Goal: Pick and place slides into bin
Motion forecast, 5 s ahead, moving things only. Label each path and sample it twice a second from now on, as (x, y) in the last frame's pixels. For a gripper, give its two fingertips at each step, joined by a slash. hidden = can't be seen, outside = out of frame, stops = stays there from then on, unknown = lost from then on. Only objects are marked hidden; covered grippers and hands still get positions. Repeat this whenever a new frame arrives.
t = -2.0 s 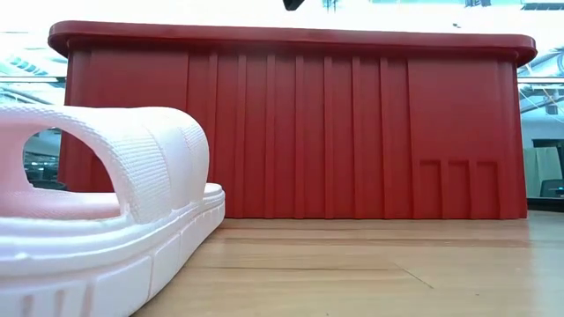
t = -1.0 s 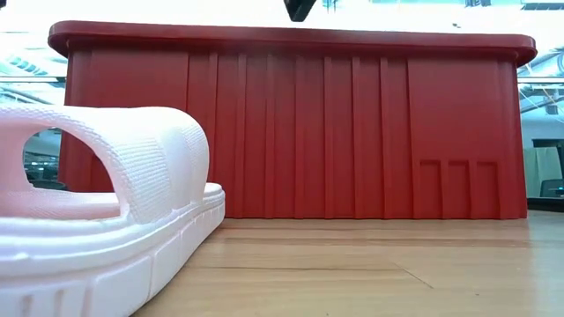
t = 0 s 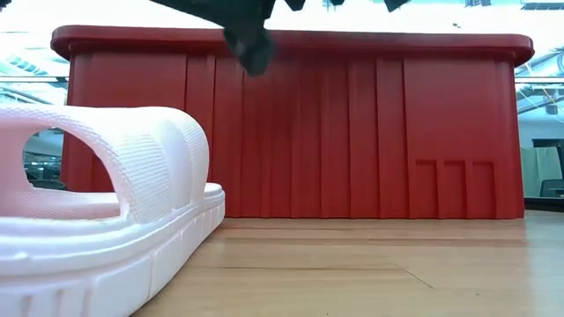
pink slide sandal: (95, 210) (95, 210) (95, 210) (95, 209) (96, 205) (97, 202) (99, 198) (106, 176) (135, 81) (159, 5) hidden
right gripper: outside outside outside (118, 75)/(149, 129) (106, 52)/(136, 119) (110, 67)/(135, 119) (113, 83)/(133, 118) (116, 96)/(132, 118) outside outside outside

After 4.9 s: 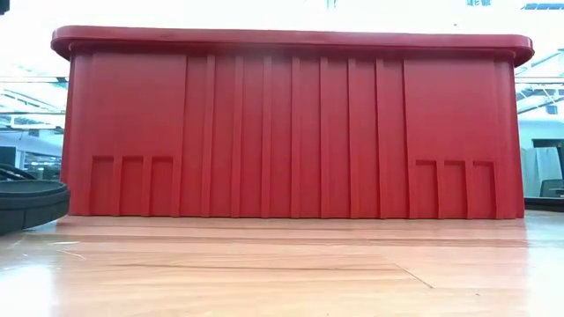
right gripper: outside outside outside outside (311, 75)/(314, 82) (320, 106)/(323, 113) (324, 126)/(328, 133) (332, 138)/(336, 145) (335, 143)/(339, 150) (337, 144)/(341, 151) (328, 137)/(345, 153)

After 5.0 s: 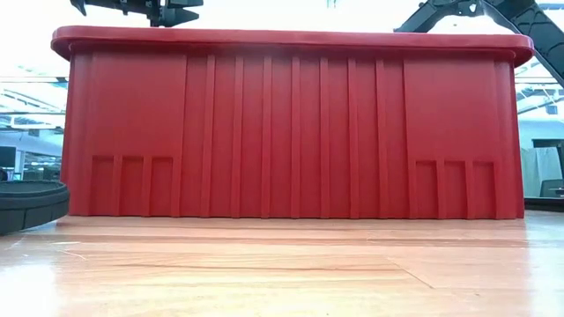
right gripper: (328, 137)/(345, 153) (324, 133)/(347, 154) (318, 126)/(342, 148) (308, 107)/(330, 130) (297, 82)/(318, 105) (286, 57)/(305, 78) (278, 37)/(294, 57) outside outside outside outside

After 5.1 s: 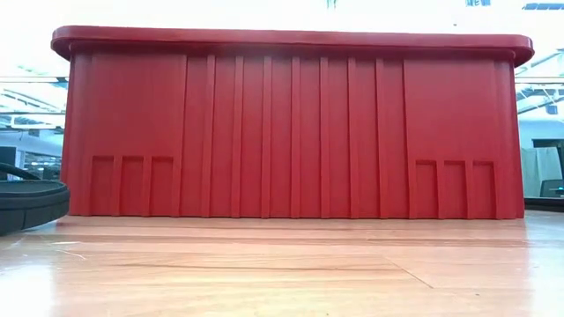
black slide sandal: (23, 205) (23, 205) (23, 205) (23, 205) (20, 204) (28, 204) (23, 204) (18, 201) (15, 197) (11, 193) (18, 187)

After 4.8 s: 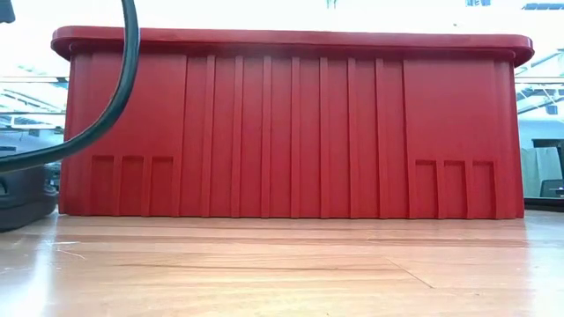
black slide sandal: (18, 189) (18, 183) (14, 158) hidden hidden hidden (205, 11) (213, 12) hidden hidden hidden
left gripper: outside outside outside outside outside outside outside outside (221, 64)/(227, 59) (222, 81)/(230, 75) (223, 97)/(232, 92)
right gripper: outside outside outside outside outside outside outside outside (311, 13)/(316, 22) (307, 24)/(313, 34) (303, 36)/(310, 47)

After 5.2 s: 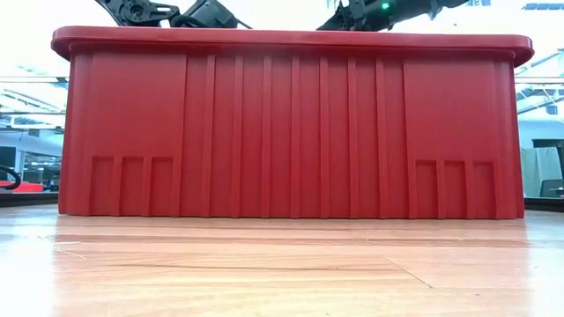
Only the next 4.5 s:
left gripper: (223, 104)/(234, 99) (220, 105)/(235, 97) (217, 107)/(236, 95) (212, 85)/(229, 73) (205, 29)/(212, 21) outside outside outside outside outside
right gripper: (301, 41)/(308, 52) (300, 41)/(307, 52) (299, 41)/(306, 52) (298, 32)/(304, 41) (297, 9)/(301, 15) (297, 0)/(300, 1) outside outside outside outside

